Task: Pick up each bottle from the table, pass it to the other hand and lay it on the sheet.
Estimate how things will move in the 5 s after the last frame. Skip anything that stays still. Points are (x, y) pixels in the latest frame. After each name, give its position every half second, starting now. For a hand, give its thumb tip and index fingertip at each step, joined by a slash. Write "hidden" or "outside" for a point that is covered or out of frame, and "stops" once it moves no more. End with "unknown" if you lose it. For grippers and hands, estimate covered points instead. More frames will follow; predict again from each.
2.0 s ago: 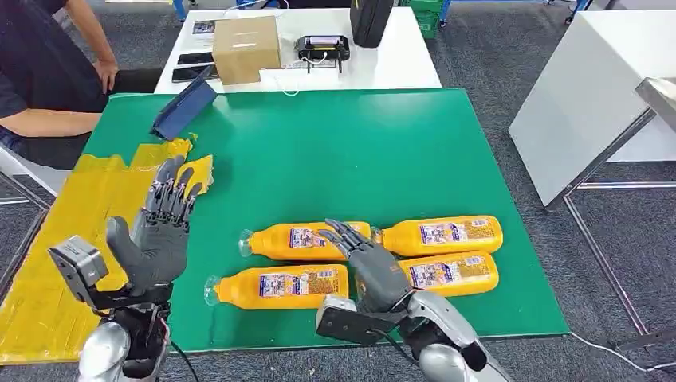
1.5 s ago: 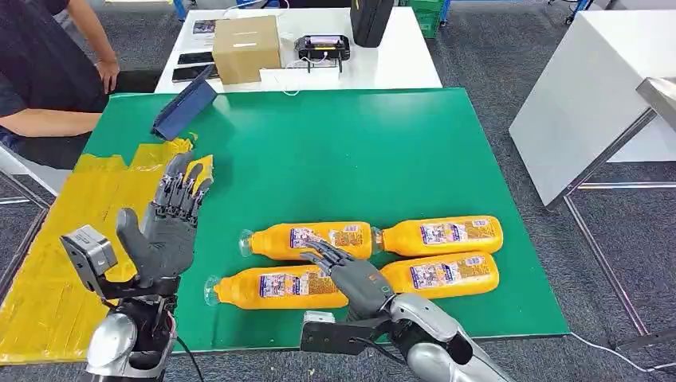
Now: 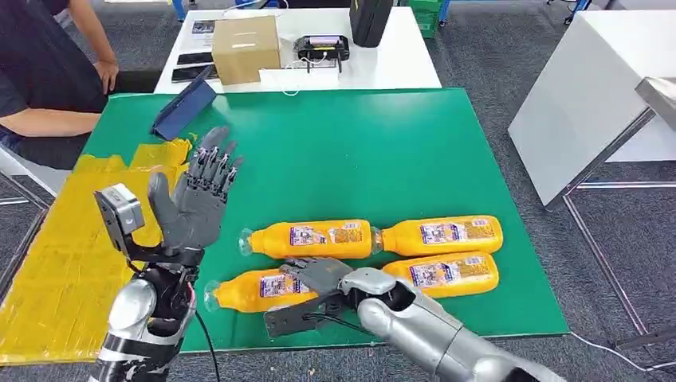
orange juice bottle: (277, 289) (291, 268) (305, 247) (317, 228) (305, 236) (267, 263) (240, 251) (216, 228) (192, 205) (179, 216) (174, 228)
orange juice bottle: (431, 276) (439, 278) (446, 280) stops
left robot hand: (157, 175)/(224, 129) (124, 182)/(152, 131) (91, 189)/(80, 134) (144, 207)/(164, 156) (206, 258)/(222, 184) (229, 279)/(240, 192) (228, 264)/(228, 185) (224, 243)/(210, 175) (220, 222)/(192, 166) (203, 233)/(201, 183) (194, 245)/(210, 202)
right robot hand: (301, 313)/(281, 268) (303, 306)/(304, 255) (306, 298)/(327, 241) (311, 289)/(343, 225) (305, 299)/(330, 229) (279, 326)/(299, 256) (293, 319)/(305, 245) (318, 303)/(320, 225) (343, 287)/(335, 205) (364, 259)/(352, 191) (376, 236)/(362, 179)

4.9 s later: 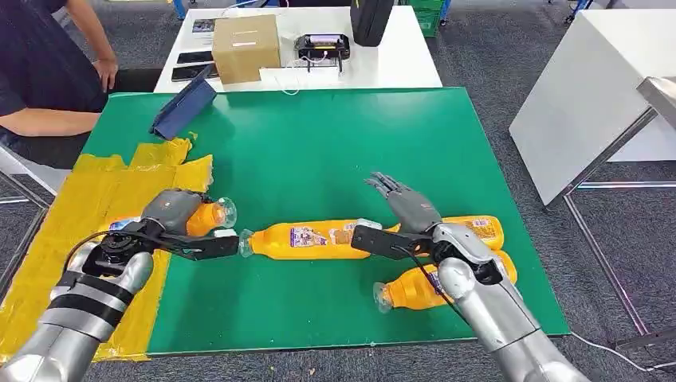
orange juice bottle: (169, 225) (189, 253) (192, 268) (195, 267) (166, 235) (116, 159) (118, 113) (130, 115) stops
orange juice bottle: (308, 241) (309, 246) (313, 246) (316, 244) (323, 214) (307, 180) (251, 201) (217, 215) (218, 218) (198, 232) (148, 262)
orange juice bottle: (439, 236) (440, 236) (441, 234) (446, 235) (451, 235) stops
left robot hand: (190, 243)/(208, 197) (215, 245)/(238, 198) (240, 218)/(259, 170) (217, 209)/(246, 147) (185, 201)/(225, 139) (202, 209)/(218, 153) (253, 238)/(237, 157) (255, 248)/(245, 162) (259, 249)/(239, 191) (230, 259)/(216, 212) (172, 285)/(167, 233)
right robot hand: (380, 237)/(367, 180) (333, 250)/(318, 200) (339, 267)/(323, 221) (354, 271)/(338, 225) (353, 258)/(354, 209) (327, 244)/(348, 186) (294, 262)/(302, 194) (272, 275)/(273, 202) (281, 289)/(282, 214) (340, 322)/(349, 240) (415, 342)/(433, 256)
human hand on the left: outside outside (57, 70)/(84, 75) (135, 180)/(142, 194) (150, 230)/(151, 256) (99, 160)/(116, 185) (122, 132)/(140, 145) (129, 138)/(143, 154) (112, 134)/(126, 146) (85, 123)/(86, 134) (93, 126)/(85, 142)

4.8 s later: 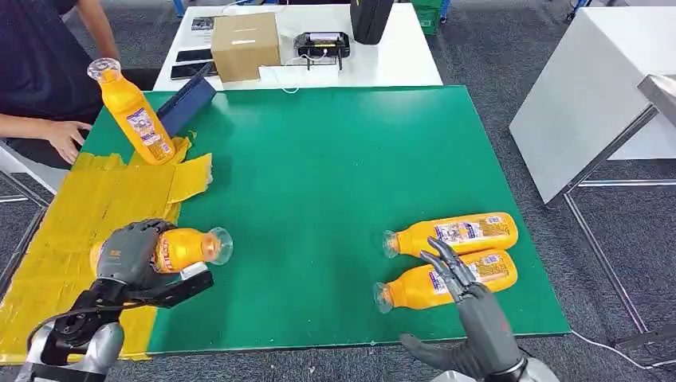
orange juice bottle: (158, 252) (132, 276) (138, 275) (138, 275) (111, 249) (64, 127) (86, 109) (103, 114) (106, 115) (108, 117) (110, 120)
orange juice bottle: (448, 281) (448, 281) (448, 281) (448, 281) (448, 281) (448, 281) (448, 281) (447, 282) (446, 284) (448, 296) (451, 310)
left robot hand: (182, 276)/(172, 224) (156, 299)/(158, 248) (171, 292)/(174, 231) (194, 264)/(185, 209) (189, 246)/(191, 186) (187, 241)/(191, 179) (186, 236)/(191, 172) (190, 226)/(198, 162) (198, 214)/(208, 151) (208, 207)/(222, 145) (220, 202)/(236, 140)
right robot hand: (401, 339)/(421, 254) (435, 347)/(450, 259) (487, 335)/(499, 254) (511, 340)/(523, 268) (496, 336)/(504, 272) (481, 320)/(488, 257) (473, 315)/(478, 257) (470, 312)/(471, 258) (470, 307)/(466, 256) (470, 318)/(462, 265) (470, 334)/(457, 277)
human hand on the left: (92, 127)/(83, 144) (94, 126)/(87, 139) (67, 131)/(62, 140) (113, 245)/(94, 269) (80, 218)/(68, 264) (71, 144)/(87, 163) (85, 134)/(102, 151) (93, 133)/(103, 149) (93, 127)/(94, 139) stops

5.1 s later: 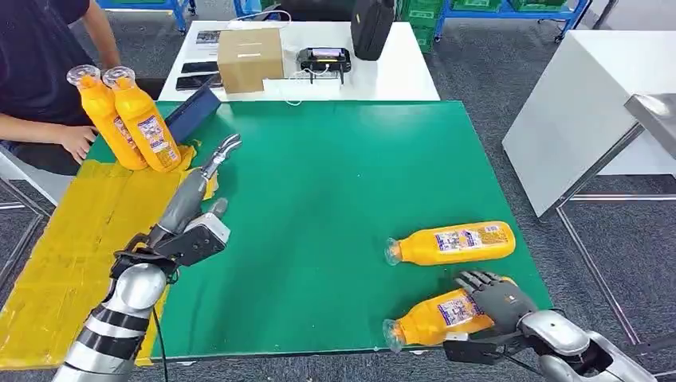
orange juice bottle: (452, 313) (452, 313) (388, 268) (387, 218) (296, 260) (287, 271) (278, 283) (272, 293) (273, 296) (270, 298) (251, 272)
left robot hand: (223, 201)/(239, 139) (222, 198)/(238, 138) (174, 216)/(205, 172) (215, 271)/(232, 180) (248, 286)/(255, 185) (254, 306)/(269, 199) (260, 326)/(282, 214) (265, 343)/(295, 227) (269, 346)/(301, 237) (269, 342)/(295, 258) (256, 307)/(270, 237)
right robot hand: (470, 338)/(456, 280) (473, 338)/(462, 285) (393, 312)/(418, 264) (373, 268)/(413, 222) (313, 308)/(318, 237) (304, 320)/(310, 249) (296, 332)/(301, 260) (290, 343)/(295, 270) (289, 346)/(297, 274) (283, 351)/(298, 280) (322, 328)/(333, 253)

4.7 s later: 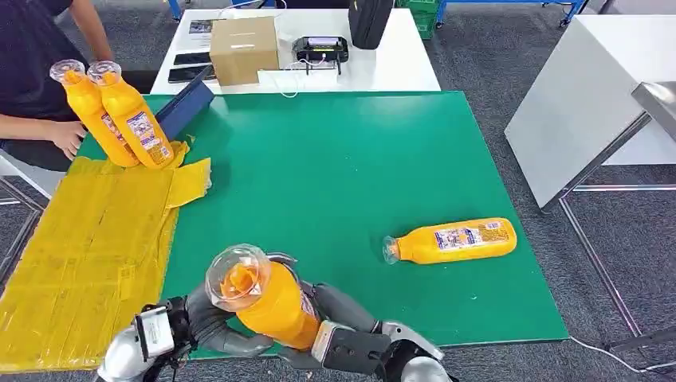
orange juice bottle: (269, 299) (239, 254) (195, 234) (134, 246) (132, 263) (130, 290) (133, 293) (97, 262) (24, 159) (34, 122) (58, 121)
orange juice bottle: (453, 241) (453, 241) (453, 241) (453, 241) (453, 241) (453, 241) (453, 241) (453, 241) (453, 240) (466, 252) (466, 253)
left robot hand: (270, 341)/(295, 260) (246, 285)/(253, 223) (201, 260)/(211, 207) (153, 269)/(172, 224) (164, 285)/(187, 232) (202, 266)/(209, 214) (217, 241)/(214, 188) (198, 212)/(208, 163) (181, 194)/(204, 145) (180, 186)/(211, 133) (180, 180)/(219, 132)
right robot hand: (281, 352)/(299, 282) (349, 311)/(355, 233) (432, 262)/(424, 208) (470, 247)/(458, 199) (457, 246)/(463, 195) (460, 253)/(467, 207) (462, 258)/(470, 213) (464, 261)/(471, 217) (467, 262)/(473, 218) (482, 272)/(480, 234) (484, 273)/(479, 237)
human hand on the left: (86, 126)/(84, 135) (86, 126)/(84, 135) (86, 126)/(84, 135) (86, 126)/(84, 135) (86, 126)/(84, 135) (63, 141)/(61, 153) (79, 216)/(63, 247) (62, 232)/(34, 272) (26, 138)/(39, 163) (45, 133)/(72, 152) (68, 144)/(82, 159)

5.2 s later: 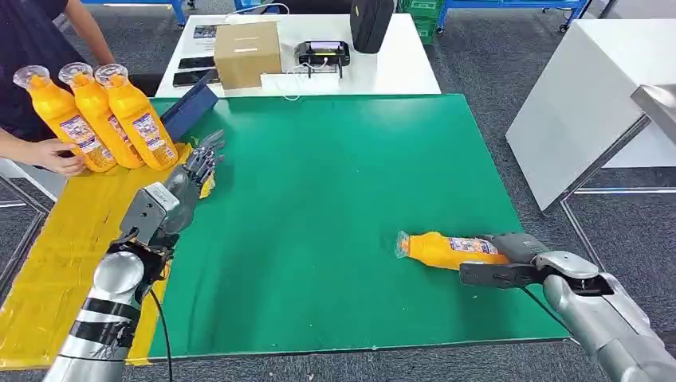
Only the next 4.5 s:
orange juice bottle: (465, 251) (387, 218) (340, 203) (310, 219) (266, 252) (251, 269) (257, 276) (229, 246) (153, 238) (147, 249)
left robot hand: (180, 177)/(222, 132) (176, 217)/(227, 164) (228, 262)/(250, 177) (260, 284)/(265, 183) (261, 299)/(273, 189) (266, 308)/(279, 211) (276, 313)/(285, 245) (245, 273)/(246, 218) (177, 264)/(189, 218) (166, 273)/(186, 230)
right robot hand: (483, 272)/(477, 237) (397, 268)/(412, 221) (342, 259)/(370, 206) (319, 275)/(340, 217) (292, 304)/(296, 238) (281, 323)/(281, 250) (280, 335)/(285, 256) (313, 329)/(305, 243) (353, 291)/(327, 219) (356, 283)/(327, 213)

